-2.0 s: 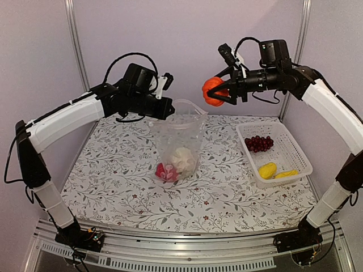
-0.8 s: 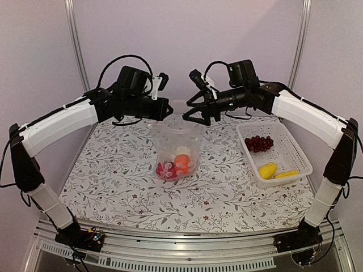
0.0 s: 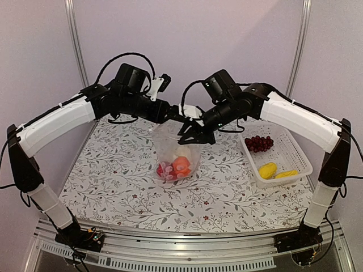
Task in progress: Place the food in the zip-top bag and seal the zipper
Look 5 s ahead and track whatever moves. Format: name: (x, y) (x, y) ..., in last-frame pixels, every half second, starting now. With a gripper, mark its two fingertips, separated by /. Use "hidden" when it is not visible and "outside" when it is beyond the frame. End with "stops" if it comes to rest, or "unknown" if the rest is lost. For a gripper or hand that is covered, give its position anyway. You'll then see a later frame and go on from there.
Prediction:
clear zip-top bag: (178, 150) (178, 151) (166, 147) (167, 142) (168, 140) (168, 140) (170, 129) (170, 136) stops
orange toy pumpkin: (181, 166) (180, 165) (167, 163) (168, 165) (167, 165) (167, 164) (167, 152) (169, 157) stops
red toy fruit: (167, 171) (166, 173) (149, 167) (154, 163) (153, 165) (154, 162) (158, 148) (156, 157) (155, 160) stops
white toy cauliflower: (183, 159) (184, 160) (173, 159) (175, 160) (175, 161) (177, 161) (180, 151) (176, 151) stops
robot's left gripper: (167, 113)/(174, 115) (163, 116)/(163, 116) (161, 106)/(161, 106) (158, 112)/(158, 112) (155, 116)/(159, 118) (163, 111)/(163, 111) (167, 97)/(167, 97) (162, 117)/(162, 117) stops
robot's right gripper: (180, 143)/(179, 137) (177, 135)/(177, 135) (177, 133)/(177, 127) (190, 124)/(191, 113) (232, 124)/(235, 116) (250, 133)/(254, 128) (266, 146)/(273, 141) (265, 155)/(274, 151) (272, 167)/(282, 163) (274, 169)/(285, 166) (268, 169)/(279, 168)

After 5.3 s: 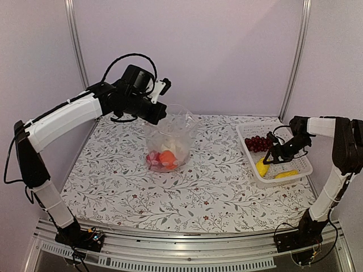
clear zip-top bag: (171, 138) (171, 138) (172, 137) (187, 138) (217, 146) (218, 152) (217, 154) (217, 154) (217, 154) (217, 156) (212, 157)
orange toy pumpkin: (167, 159) (167, 159) (168, 159) (184, 162) (218, 172) (217, 176) (216, 176) (215, 176) (214, 177) (214, 176) (208, 173)
smooth yellow toy fruit: (263, 167) (262, 166) (263, 159) (265, 132) (261, 96) (242, 101) (223, 110) (221, 118) (220, 146) (219, 160) (213, 157)
red toy fruit: (155, 160) (155, 160) (155, 160) (170, 163) (207, 172) (210, 173) (208, 174) (208, 175) (208, 175) (208, 174) (200, 173)
white toy cauliflower: (174, 151) (174, 151) (175, 150) (192, 154) (232, 169) (234, 173) (233, 173) (232, 173) (232, 174) (232, 174) (225, 173)
robot's left gripper: (164, 115)/(164, 115) (165, 115)/(165, 115) (166, 116)/(166, 116) (186, 115)/(186, 115) (208, 111)/(208, 111) (209, 118)/(209, 118) (209, 117)/(209, 117) (208, 119)/(208, 119) (207, 119)/(207, 119) (206, 120)/(207, 120) (193, 122)/(194, 123)
robot's right gripper: (265, 162)/(274, 163) (259, 161)/(265, 164) (258, 162)/(263, 164) (263, 128)/(268, 128) (261, 94)/(261, 89) (238, 97)/(235, 91) (223, 109)/(220, 101) (219, 118)/(218, 109) (222, 122)/(222, 110) (208, 150)/(209, 136) (208, 136)/(208, 136)

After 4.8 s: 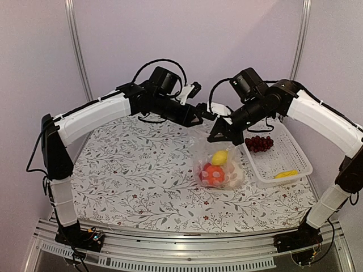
clear zip-top bag: (217, 159) (204, 151) (192, 144) stops
orange toy pumpkin: (214, 175) (197, 169) (182, 162) (181, 162) stops
smooth yellow toy fruit: (220, 159) (200, 152) (195, 151) (198, 157) stops
yellow toy corn cob: (286, 175) (286, 175) (286, 175) (286, 175) (286, 175) (286, 175) (286, 176) (285, 176) (284, 171) (276, 156) (259, 130)
red toy fruit: (208, 173) (186, 173) (181, 159) (179, 159) stops
white toy cauliflower: (231, 174) (213, 170) (202, 163) stops
robot's left gripper: (196, 120)/(202, 122) (189, 112)/(189, 112) (184, 109)/(189, 111) (187, 108)/(190, 109) (188, 114)/(188, 115) (188, 117)/(188, 117) (186, 118)/(186, 118) (187, 119)/(187, 119) (186, 121)/(186, 121) (185, 119)/(185, 119) (184, 118)/(184, 118)
robot's right gripper: (209, 141)/(209, 140) (207, 137)/(207, 135) (206, 140)/(206, 133) (208, 135)/(208, 129) (247, 122)/(249, 118) (271, 150)/(275, 144) (281, 169)/(285, 156) (287, 178)/(289, 164) (286, 179)/(288, 168) (280, 166)/(282, 159) (268, 138)/(270, 133)

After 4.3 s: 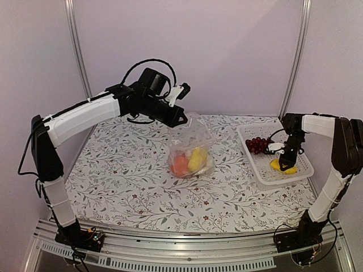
clear zip-top bag: (191, 146) (191, 145) (190, 145) (189, 144) (189, 143) (188, 143) (188, 143) (188, 143) (186, 145) (183, 148) (180, 149)
yellow toy corn cob: (283, 167) (266, 141) (249, 115) (226, 97) (207, 96) (193, 105) (185, 136) (184, 164) (184, 166) (182, 168) (180, 170)
robot's left gripper: (186, 121)/(186, 121) (184, 118)/(184, 118) (185, 117)/(185, 117) (185, 116)/(185, 116) (183, 114)/(183, 114) (180, 113)/(180, 113) (179, 112)/(179, 112) (178, 112)/(178, 112) (175, 113)/(180, 114) (167, 110)/(167, 110) (164, 110)/(170, 112)
robot's right gripper: (283, 169)/(285, 162) (273, 151)/(275, 145) (253, 123)/(254, 117) (228, 100)/(227, 93) (208, 100)/(206, 93) (190, 113)/(189, 105) (185, 119)/(187, 107) (183, 144)/(184, 126) (179, 157)/(179, 155) (179, 156)/(178, 154) (179, 152)/(179, 149)

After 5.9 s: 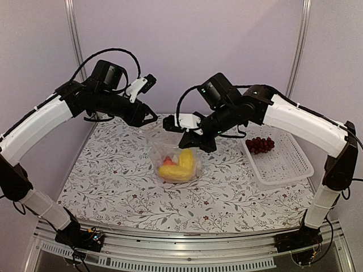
orange toy pumpkin: (170, 168) (170, 168) (170, 168) (169, 167) (164, 163) stops
red toy fruit: (168, 164) (168, 164) (168, 164) (168, 164) (163, 161) stops
robot's left gripper: (149, 114)/(157, 119) (158, 119)/(162, 122) (153, 111)/(160, 120) (161, 124)/(163, 127) (165, 119)/(165, 119) (166, 123)/(166, 123) stops
robot's right gripper: (181, 147)/(181, 146) (180, 145)/(180, 145) (181, 145)/(181, 145) (181, 144)/(181, 144) (212, 112)/(211, 99) (242, 111)/(245, 105) (246, 126)/(250, 122) (249, 132)/(252, 128) (251, 140)/(253, 136) (252, 142)/(254, 139) (257, 141)/(257, 141)

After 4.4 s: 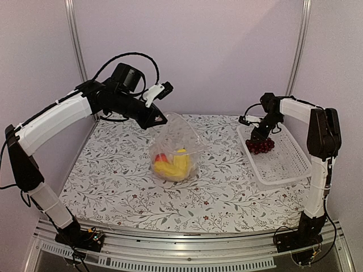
clear zip-top bag: (176, 147) (177, 148) (178, 148) (178, 148) (179, 148) (180, 149) (180, 150) (180, 151) (180, 152) stops
dark red grape bunch: (260, 145) (262, 145) (265, 142) (262, 145) (260, 148) (258, 150) (260, 152) (265, 156) (270, 155) stops
robot's left gripper: (167, 122)/(167, 122) (167, 123)/(167, 123) (171, 123)/(171, 123) (173, 122)/(173, 122) (175, 124)/(175, 124) (175, 124)/(175, 124) (174, 125)/(175, 126) (175, 126)/(175, 127) (175, 127)/(175, 128) (175, 128)/(176, 128) (175, 130)/(175, 131)
robot's right gripper: (252, 142)/(254, 139) (253, 141)/(254, 141) (267, 128)/(267, 128) (271, 131)/(271, 131) (273, 141)/(278, 140) (261, 132)/(267, 131) (256, 149)/(263, 148) (267, 154)/(271, 153) (271, 142)/(277, 140) (266, 135)/(272, 135) (270, 139)/(277, 138)

